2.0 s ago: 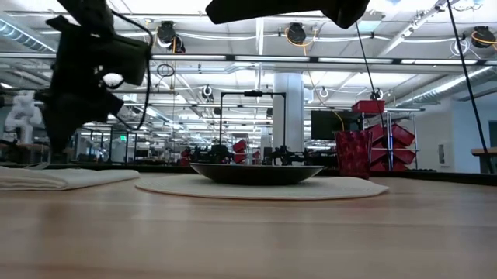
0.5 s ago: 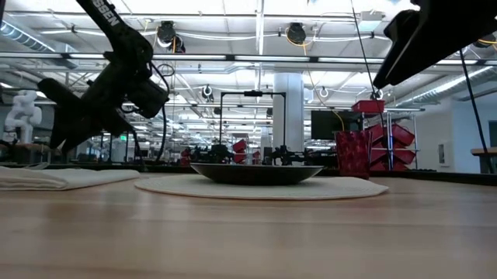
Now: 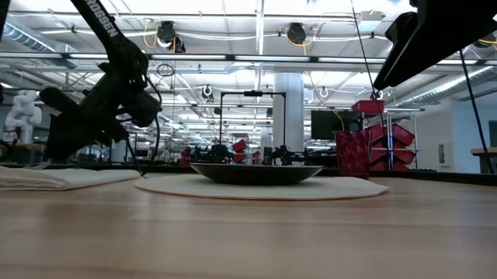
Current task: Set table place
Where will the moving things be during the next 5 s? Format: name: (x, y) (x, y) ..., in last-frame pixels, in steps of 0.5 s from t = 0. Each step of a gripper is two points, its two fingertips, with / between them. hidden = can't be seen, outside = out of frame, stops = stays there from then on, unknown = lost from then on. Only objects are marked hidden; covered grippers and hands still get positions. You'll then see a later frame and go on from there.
silver fork: (20, 167) (19, 167) (16, 167) (30, 158) (43, 149) (86, 131) (149, 108) (206, 78) (232, 64) (241, 66) (245, 74)
folded white cloth napkin: (57, 178) (57, 178) (57, 178) (57, 178) (57, 178) (63, 178) (73, 178) stops
robot's left gripper: (52, 162)/(44, 158) (36, 167)/(27, 163) (26, 172)/(17, 168) (13, 164)/(13, 164) (39, 131)/(39, 131) (114, 110)/(114, 110) (144, 89)/(144, 89) (182, 56)/(182, 56) (202, 46)/(202, 46) (206, 54)/(206, 54) (211, 53)/(211, 53)
robot's right gripper: (386, 83)/(376, 87) (384, 76)/(374, 83) (383, 74)/(374, 83) (380, 69)/(370, 78) (340, 59)/(334, 66) (312, 36)/(318, 42) (273, 33)/(285, 36) (231, 36)/(244, 32) (223, 60)/(235, 55) (233, 70)/(238, 67) (238, 72)/(238, 72)

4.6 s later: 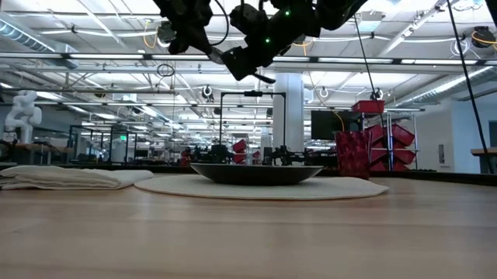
silver fork: (242, 67) (246, 76) (250, 84) (287, 94) (347, 106) (421, 145) (454, 163) (452, 167) (457, 178) stops
robot's left gripper: (208, 54)/(208, 54) (214, 54)/(214, 54) (218, 63)/(219, 61) (208, 61)/(211, 57) (204, 60)/(206, 55) (205, 75)/(205, 70) (202, 73)/(200, 66) (199, 60)/(194, 51) (198, 48)/(192, 38) (194, 44)/(187, 33) (194, 44)/(187, 33)
robot's right gripper: (235, 72)/(239, 70) (239, 75)/(239, 75) (240, 85)/(240, 85) (263, 107)/(263, 107) (325, 97)/(325, 97) (437, 152)/(437, 152) (475, 165)/(475, 165) (461, 168)/(461, 168) (462, 177)/(463, 177) (462, 181)/(469, 181) (449, 179)/(455, 178)

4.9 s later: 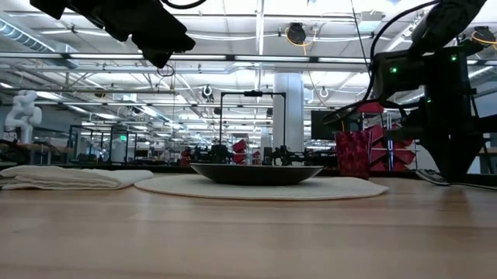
folded white cloth napkin: (75, 177) (75, 177) (75, 177) (65, 178) (55, 178) (51, 178) (51, 178) (52, 178) (53, 178) stops
robot's left gripper: (194, 44)/(187, 33) (165, 90)/(161, 83) (105, 178)/(104, 180) (69, 193)/(65, 197) (62, 177)/(54, 180) (32, 151)/(26, 150) outside outside outside outside outside
robot's right gripper: (450, 182)/(456, 181) (371, 112)/(375, 112) (309, 84)/(312, 86) (307, 88)/(310, 90) (307, 88)/(310, 89) (304, 84)/(307, 85) (305, 83)/(308, 85) (306, 70)/(308, 72) (291, 52)/(294, 56) (171, 34)/(178, 40) (34, 92)/(49, 95)

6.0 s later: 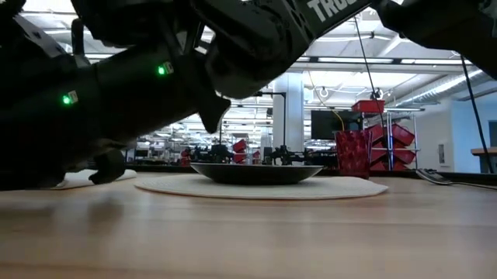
robot's right gripper: outside outside (50, 142)/(50, 142) outside outside outside (112, 75)/(129, 91) (93, 186)/(142, 187) (100, 232)/(138, 220) outside/(139, 271) outside

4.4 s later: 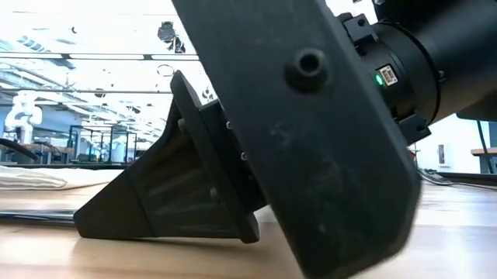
silver table knife: (58, 218) (58, 216) (58, 217) (58, 218) (56, 217) (53, 217) (57, 213) (62, 211) (148, 139) (333, 91) (422, 85)
robot's right gripper: outside/(140, 264) outside outside outside/(142, 277) outside/(140, 272) (83, 271)/(117, 235) (53, 277)/(85, 260) outside (108, 170)/(109, 170) (440, 50)/(440, 50) (434, 63)/(434, 63)

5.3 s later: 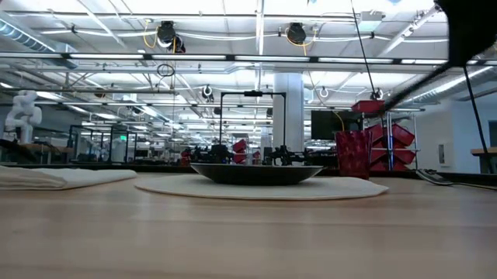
silver table knife: (426, 81) (430, 156) (428, 177) (428, 181) (429, 184) (433, 188) (439, 188) (439, 188) (441, 188) (443, 188) (445, 188)
robot's right gripper: (456, 64)/(456, 64) (456, 161)/(456, 161) (445, 192)/(445, 192) (447, 195)/(449, 196) (441, 195)/(455, 197) (446, 193)/(464, 195) (439, 177)/(455, 178) (412, 186)/(426, 185) (426, 194)/(432, 194) (435, 192)/(437, 192) (434, 189)/(436, 189)

